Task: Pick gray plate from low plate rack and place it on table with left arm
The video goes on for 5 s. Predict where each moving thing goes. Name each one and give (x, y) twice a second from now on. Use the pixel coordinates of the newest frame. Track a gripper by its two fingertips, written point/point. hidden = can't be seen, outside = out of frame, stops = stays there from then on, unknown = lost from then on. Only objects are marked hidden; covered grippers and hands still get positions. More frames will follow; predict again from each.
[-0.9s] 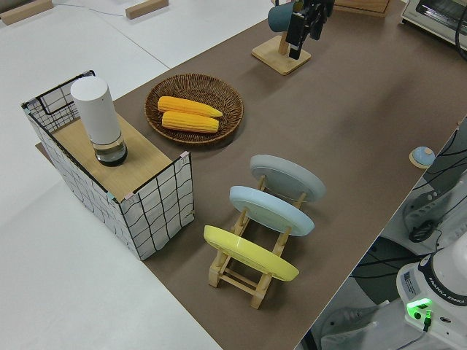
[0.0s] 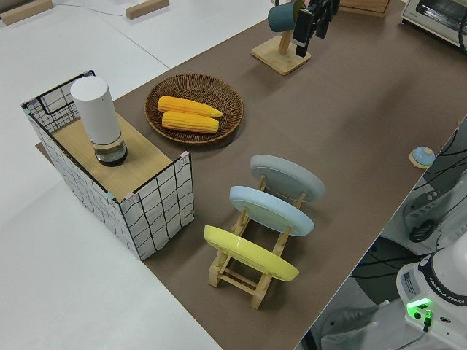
gray plate: (287, 179) (287, 179) (287, 179) (287, 179) (287, 179) (288, 177) (289, 176) (291, 163) (295, 144) (299, 125) (311, 111)
black robot gripper: (301, 55)/(320, 37) (288, 89)/(307, 72) (276, 122)/(294, 108) (271, 151)/(289, 136) (273, 178)/(289, 159) (276, 182)/(288, 167) (281, 177)/(286, 170) (286, 163)/(289, 159) (292, 144)/(295, 139) (298, 124)/(301, 120) (308, 110)/(311, 106)

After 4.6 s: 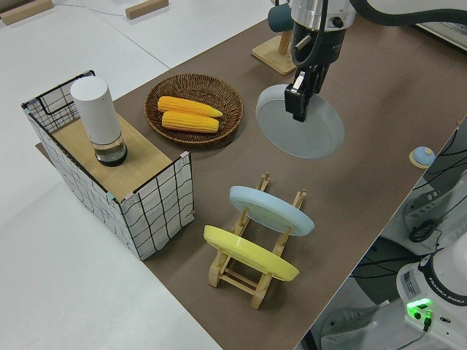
gray plate: (300, 121) (314, 108) (329, 95) (331, 99) (330, 105) (329, 109) (328, 113) (325, 120) (320, 128) (316, 133) (315, 133)
black robot gripper: (299, 120)/(302, 116) (310, 108)/(313, 104) (320, 96)/(323, 92) (318, 101)/(321, 98) (315, 108)/(318, 105) (314, 113)/(317, 109) (313, 117)/(316, 113) (311, 123)/(323, 109) (305, 124)/(324, 102) (297, 119)/(318, 97) (289, 98)/(310, 77)

